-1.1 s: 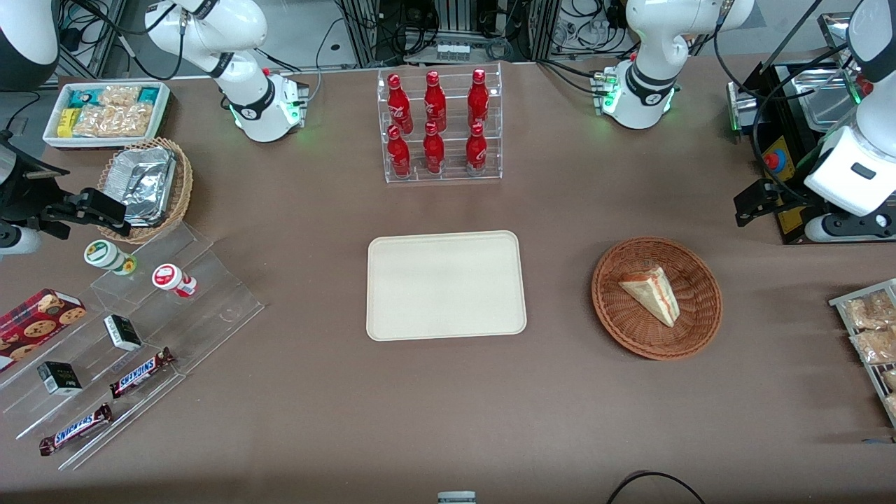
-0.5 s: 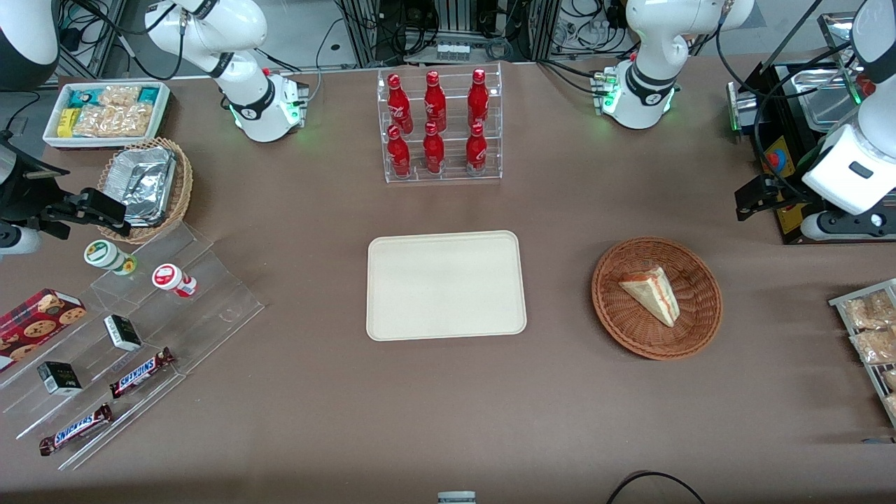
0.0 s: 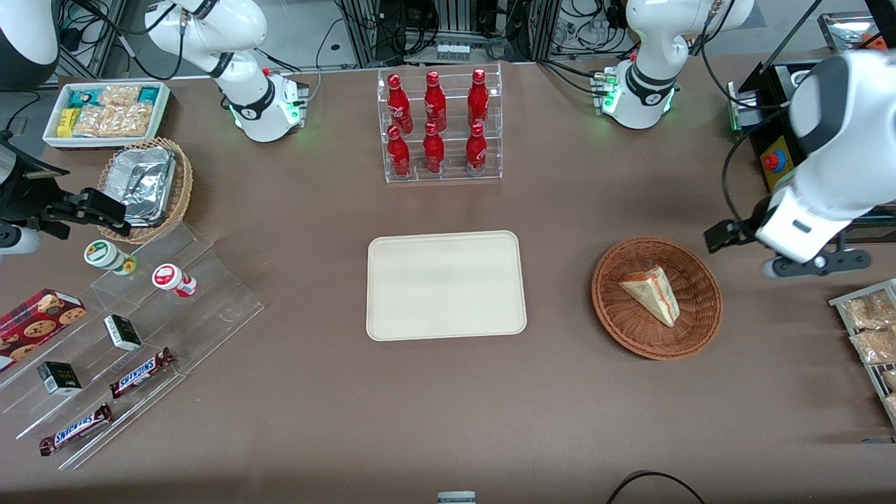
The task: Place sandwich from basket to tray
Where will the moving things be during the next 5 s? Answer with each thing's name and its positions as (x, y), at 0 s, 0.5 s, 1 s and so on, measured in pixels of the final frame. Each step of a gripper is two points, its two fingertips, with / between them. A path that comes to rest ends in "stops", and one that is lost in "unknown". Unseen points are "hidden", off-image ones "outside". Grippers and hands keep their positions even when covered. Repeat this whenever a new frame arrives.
triangular sandwich: (652, 294) (652, 294) (652, 294) (652, 295) (652, 297) (650, 299) (613, 296) (525, 294) (467, 291) (449, 284) (446, 283)
gripper: (712, 248)/(762, 242) (680, 278)/(717, 259) (659, 281)/(691, 261) (643, 285)/(674, 265) (641, 288)/(664, 271) (653, 289)/(661, 284) (621, 279)/(627, 276) (514, 271)/(521, 270) (460, 271)/(466, 271) (447, 268)/(453, 268) (439, 267)/(453, 267)

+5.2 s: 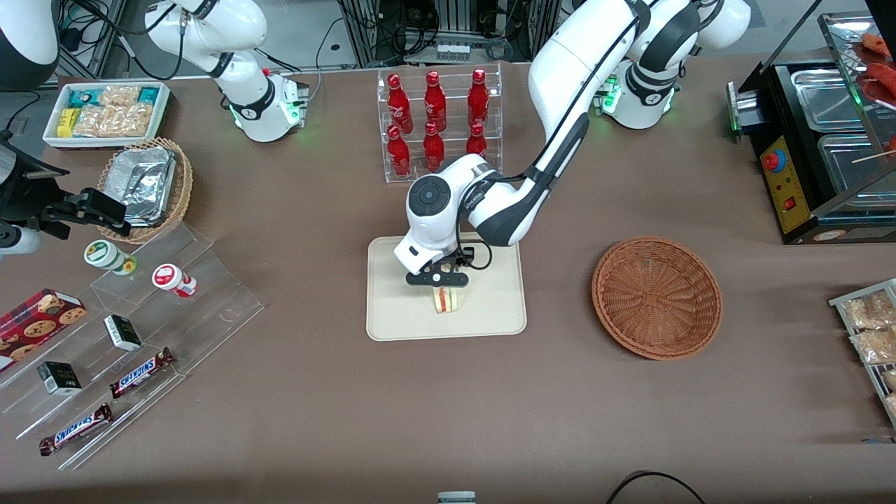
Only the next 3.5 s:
gripper: (434, 268)/(456, 268) (442, 273)/(484, 270) (532, 272)/(580, 266) (638, 250)/(692, 248) (685, 225)/(741, 225) (722, 216)/(779, 215) (730, 212)/(786, 212) (726, 208)/(783, 209)

